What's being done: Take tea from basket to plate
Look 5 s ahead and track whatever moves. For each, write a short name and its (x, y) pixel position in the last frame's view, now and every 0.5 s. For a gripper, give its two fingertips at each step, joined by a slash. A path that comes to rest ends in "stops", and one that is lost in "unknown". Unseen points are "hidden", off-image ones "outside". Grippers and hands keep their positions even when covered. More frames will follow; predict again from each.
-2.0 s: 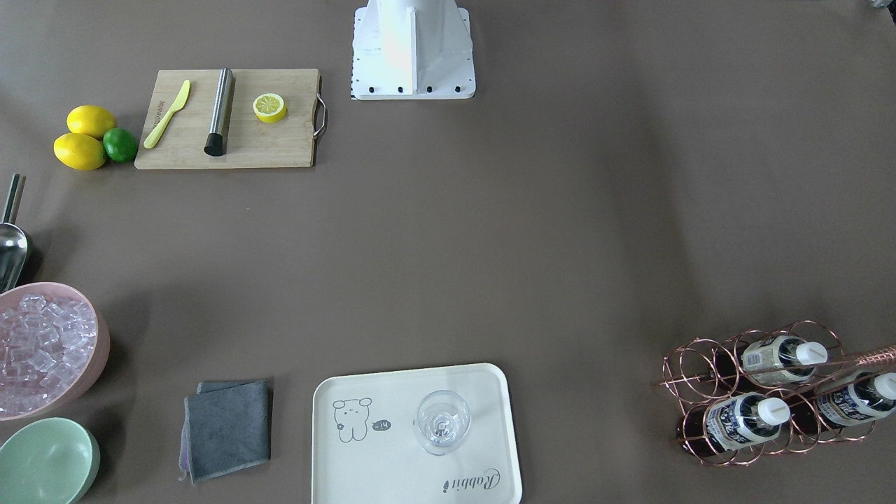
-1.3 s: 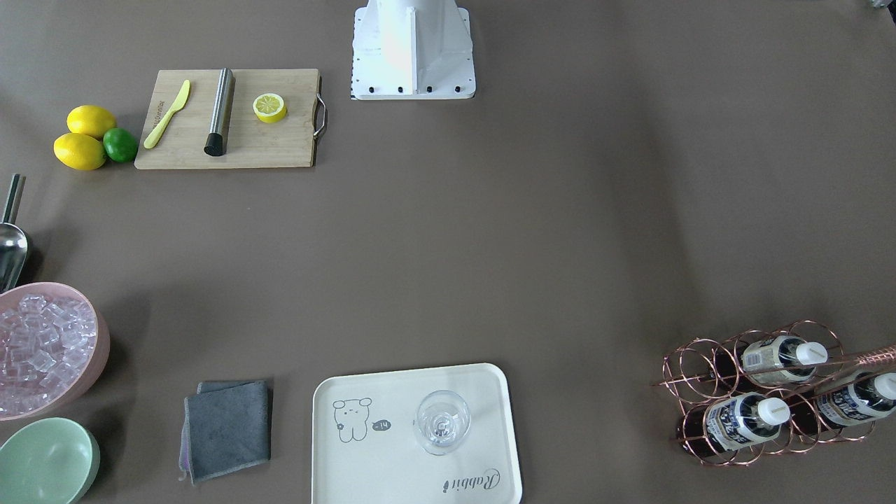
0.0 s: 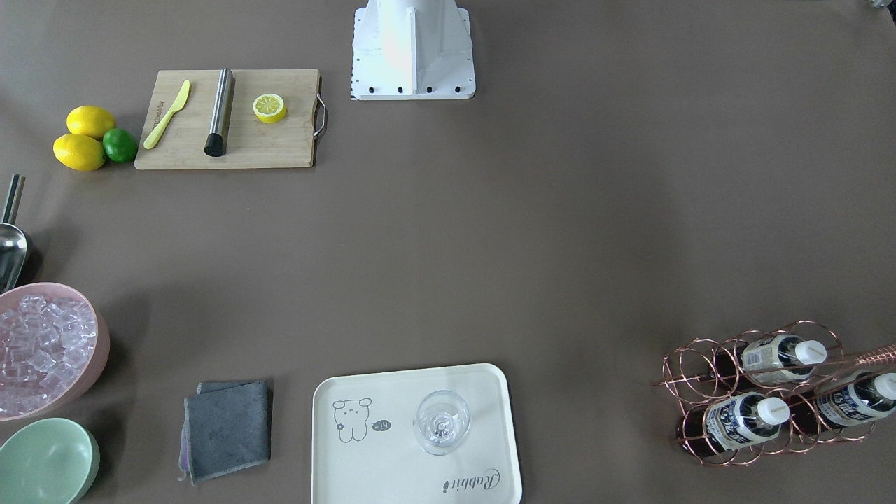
copper wire bottle basket: (770, 393) (770, 393) (770, 393) (770, 393) (770, 393) (771, 393) (771, 393) (778, 387) (775, 336) (769, 273) (709, 240)
tea bottle with white cap: (734, 424) (734, 424) (734, 424) (734, 424) (734, 424) (735, 425) (736, 425) (746, 421) (743, 372) (736, 312) (669, 274)
tea bottle with white cap: (769, 361) (769, 361) (769, 361) (769, 361) (769, 361) (770, 362) (771, 362) (780, 355) (779, 302) (775, 238) (714, 207)
tea bottle with white cap: (844, 403) (844, 403) (844, 403) (844, 403) (845, 404) (846, 405) (847, 406) (856, 399) (858, 352) (856, 295) (789, 265)
robot's left gripper: outside outside outside/(885, 244) outside/(884, 282) outside/(885, 312) outside/(877, 328) outside/(875, 343) outside outside outside (890, 162)/(877, 146)

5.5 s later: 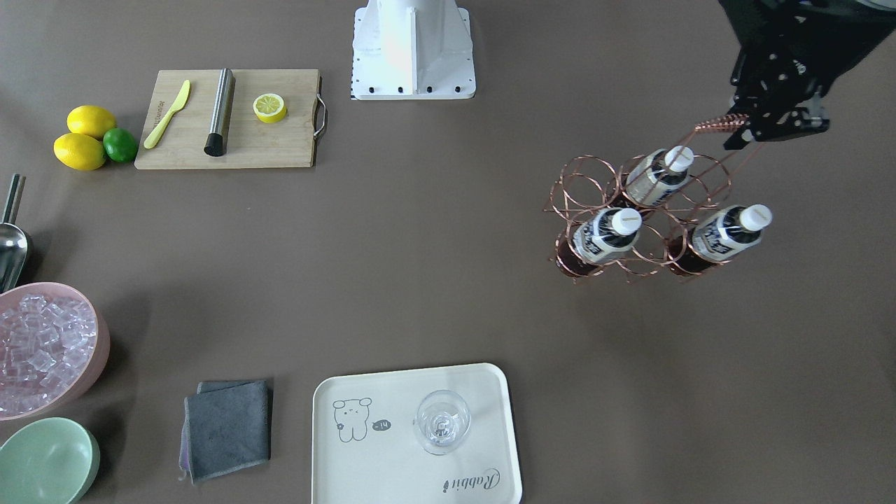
copper wire bottle basket: (645, 211) (538, 196) (487, 178) (449, 167) (432, 172) (419, 177) stops
tea bottle with white cap: (599, 239) (485, 220) (434, 201) (398, 191) (381, 196) (368, 200) (368, 200) (368, 199) (369, 196) (371, 190) (364, 217)
tea bottle with white cap: (651, 181) (544, 170) (492, 153) (453, 143) (435, 147) (420, 151) (421, 150) (422, 149) (421, 150) stops
tea bottle with white cap: (718, 238) (600, 226) (547, 205) (508, 192) (490, 196) (476, 199) stops
robot's left gripper: (737, 148)/(731, 133) (584, 129)/(581, 115) (511, 115)/(509, 102) (461, 105)/(459, 92) (438, 113)/(436, 100) (434, 117)/(432, 104) (434, 125)/(432, 112) stops
robot's right gripper: outside outside (73, 201)/(12, 206) (190, 205)/(136, 201) (282, 208)/(231, 193) (359, 203)/(308, 185) (380, 185)/(336, 171) (383, 180)/(347, 170) (380, 176)/(360, 170) (374, 166)/(353, 159) (370, 162)/(346, 152)

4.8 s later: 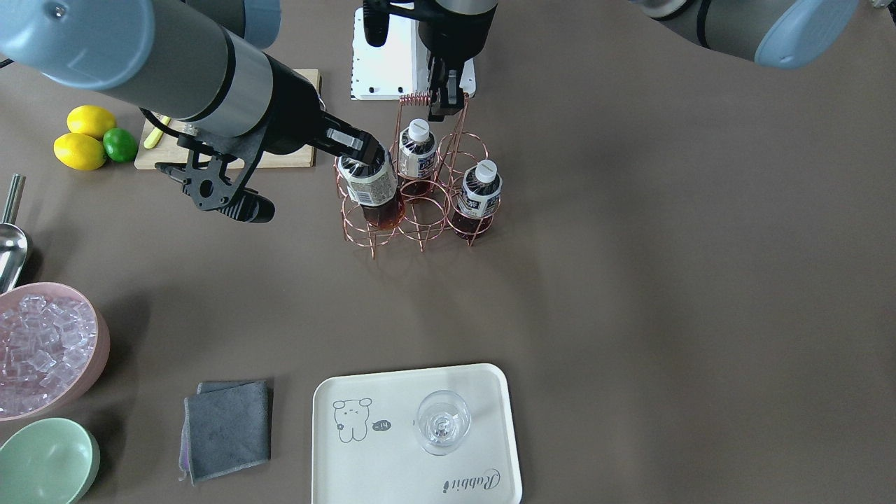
copper wire bottle basket: (417, 182) (418, 181) (437, 179) (483, 174) (551, 178) (681, 204) (748, 231) (747, 266) (762, 309) (777, 353) (790, 374)
tea bottle with white cap: (372, 186) (351, 266) (340, 333) (346, 377) (351, 411) (353, 412) (351, 413) stops
tea bottle with white cap: (416, 155) (419, 154) (440, 151) (487, 146) (556, 148) (685, 170) (754, 194) (760, 231) (775, 274) (791, 318) (805, 339)
tea bottle with white cap: (477, 197) (478, 200) (500, 200) (554, 195) (629, 196) (764, 214) (833, 237) (833, 281) (845, 328) (858, 375) (866, 397)
robot's left gripper: (435, 126)/(433, 113) (435, 125)/(433, 112) (439, 115)/(437, 102) (493, 91)/(489, 78) (633, 91)/(624, 78) (803, 110)/(791, 97) (895, 139)/(881, 126) (889, 207)/(876, 191) (870, 261)/(858, 244) outside outside
robot's right gripper: (374, 156)/(351, 147) (357, 221)/(333, 210) (331, 337)/(307, 327) (353, 382)/(327, 376) (359, 392)/(333, 391) (362, 400)/(335, 398) (363, 402)/(327, 401) (354, 372)/(279, 374) (215, 295)/(141, 304) (27, 205)/outside outside

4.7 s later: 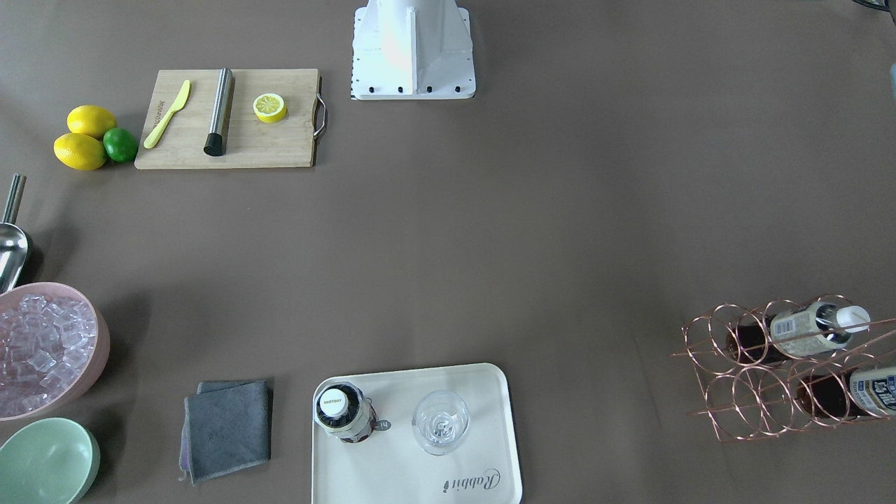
copper wire bottle basket: (783, 368) (794, 377) (805, 386) (807, 393) (790, 397) (777, 400) stops
tea bottle with white cap: (797, 333) (810, 343) (823, 352) (825, 360) (804, 364) (785, 366) (778, 362) (771, 359) stops
tea bottle with white cap: (862, 392) (869, 400) (875, 409) (875, 416) (864, 420) (853, 423) (851, 418) (848, 413) stops

